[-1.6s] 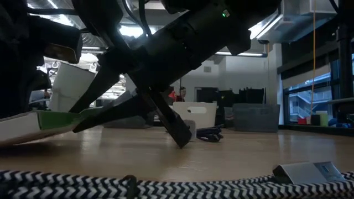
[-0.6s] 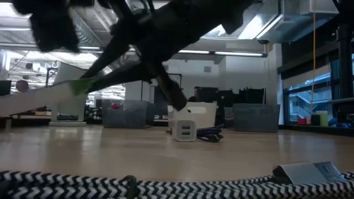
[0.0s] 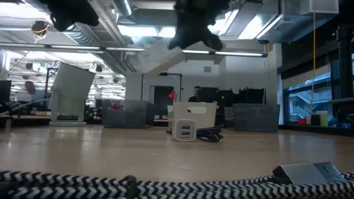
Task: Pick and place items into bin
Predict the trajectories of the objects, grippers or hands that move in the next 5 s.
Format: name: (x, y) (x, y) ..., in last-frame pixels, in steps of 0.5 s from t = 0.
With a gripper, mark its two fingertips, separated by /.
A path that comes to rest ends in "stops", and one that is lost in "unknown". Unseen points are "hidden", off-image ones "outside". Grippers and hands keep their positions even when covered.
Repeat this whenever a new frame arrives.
white and green flat box: (159, 58) (173, 74) (187, 90) (186, 102) (186, 103) hidden hidden hidden hidden hidden hidden
robot's left gripper: (98, 24)/(98, 20) (116, 52)/(116, 51) (121, 58)/(121, 58) (121, 58)/(121, 58) (121, 58)/(121, 58) (121, 58)/(121, 58) (121, 58)/(121, 58) (119, 58)/(119, 58) (120, 58)/(120, 58) (120, 58)/(120, 58) (129, 48)/(129, 45)
robot's right gripper: (170, 49)/(171, 51) (199, 56)/(200, 57) (193, 84)/(194, 85) (191, 98)/(193, 99) (190, 97)/(194, 100) (193, 81)/(198, 87) (208, 57)/(212, 61) (233, 56)/(238, 58) (230, 42)/(235, 45) (201, 72)/(213, 75) (242, 86)/(252, 86)

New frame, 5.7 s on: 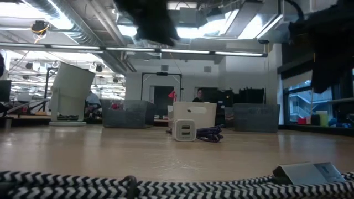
purple coiled cable: (198, 134) (198, 134) (198, 134) (198, 134) (198, 133) (200, 131) (201, 88) (157, 73) (134, 91) hidden hidden
robot's left gripper: (174, 45)/(179, 39) (192, 91)/(187, 93) (182, 112)/(176, 117) (189, 117)/(175, 123) (179, 138)/(166, 141) (167, 140)/(165, 141) (176, 99)/(176, 99) (144, 67)/(145, 66) (126, 88)/(126, 88) (119, 100)/(119, 100) (117, 100)/(121, 101)
robot's right gripper: (313, 89)/(318, 94) (325, 89)/(326, 95) (324, 88)/(325, 95) (324, 88)/(324, 95) (320, 85)/(321, 93) (311, 83)/(313, 91) (310, 82)/(312, 90) (304, 80)/(306, 87) stops

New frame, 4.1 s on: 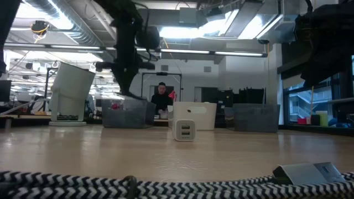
robot's left gripper: (124, 93)/(125, 93) (119, 100)/(119, 100) (116, 100)/(122, 101) (119, 88)/(126, 89) (143, 65)/(145, 64) (159, 58)/(159, 57) (135, 89)/(135, 89) (102, 82)/(101, 82) (96, 73)/(96, 73) (110, 66)/(110, 66) (115, 65)/(115, 65)
robot's right gripper: (303, 79)/(306, 87) (303, 79)/(306, 87) (303, 79)/(306, 87) (303, 79)/(306, 87) (296, 77)/(298, 84) (263, 50)/(266, 63) (267, 39)/(274, 50) (345, 77)/outside outside outside outside

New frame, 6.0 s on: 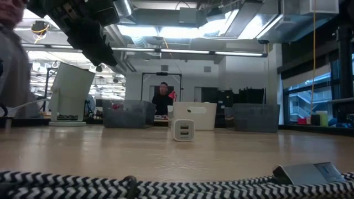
teal coiled cable: hidden hidden hidden hidden (314, 119) (229, 41) (197, 25) (172, 21) (165, 21) (161, 22) (159, 23)
robot's left gripper: (115, 64)/(115, 64) (115, 64)/(115, 64) (116, 64)/(116, 64) (117, 64)/(117, 63) (122, 67)/(122, 65) (136, 55)/(137, 53) (146, 38)/(150, 31) (156, 21)/(159, 14) (159, 16)/(160, 11) (159, 17)/(160, 11) (160, 13)/(161, 10)
robot's right gripper: outside outside outside outside (353, 131)/(350, 130) (233, 54)/(233, 55) (197, 35)/(197, 36) (173, 30)/(173, 31) (170, 29)/(170, 30) (155, 31)/(155, 32) (154, 32)/(155, 32)

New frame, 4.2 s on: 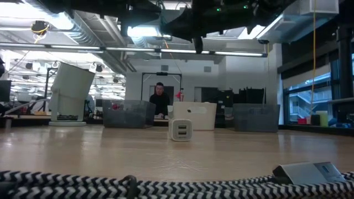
teal coiled cable: (162, 21) (160, 22) (158, 23) (156, 35) (147, 60) (138, 86) (141, 100) hidden hidden hidden hidden
robot's left gripper: (159, 16)/(160, 11) (159, 17)/(160, 11) (160, 12)/(160, 11) (158, 21)/(158, 21) (144, 49)/(144, 49) (143, 82)/(143, 82) (141, 93)/(143, 92) (138, 92)/(143, 90) (152, 54)/(155, 51) (164, 35)/(166, 33) (131, 82)/(130, 81)
robot's right gripper: (162, 29)/(162, 30) (154, 31)/(154, 32) (155, 32)/(155, 33) (157, 34)/(159, 40) (181, 59)/(186, 67) (184, 62)/(188, 69) (184, 64)/(189, 70) (188, 68)/(192, 74) (205, 81)/(209, 86) (247, 86)/(252, 93) (216, 48)/(220, 61)

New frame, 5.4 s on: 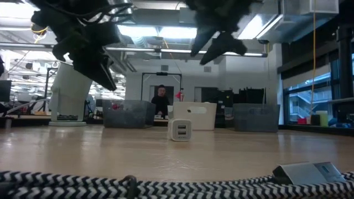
white USB charger: (180, 130) (180, 130) (180, 130) (194, 122) (218, 97) (248, 67) (252, 86) (254, 110) (250, 122) stops
robot's left gripper: (116, 90)/(113, 90) (106, 81)/(103, 80) (105, 83)/(101, 82) (104, 84)/(101, 83) (106, 85)/(103, 84) (109, 83)/(107, 83) (120, 74)/(120, 74) (119, 75)/(120, 74) (118, 75)/(120, 74) (116, 77)/(118, 76) (114, 74)/(115, 73)
robot's right gripper: (192, 56)/(201, 64) (171, 89)/(198, 100) (165, 129)/(202, 137) (180, 139)/(196, 141) (210, 101)/(223, 103) (244, 71)/(252, 73) (243, 87)/(249, 89) (252, 118)/(256, 118) (248, 123)/(255, 123) (250, 95)/(256, 96) (233, 48)/(233, 48)

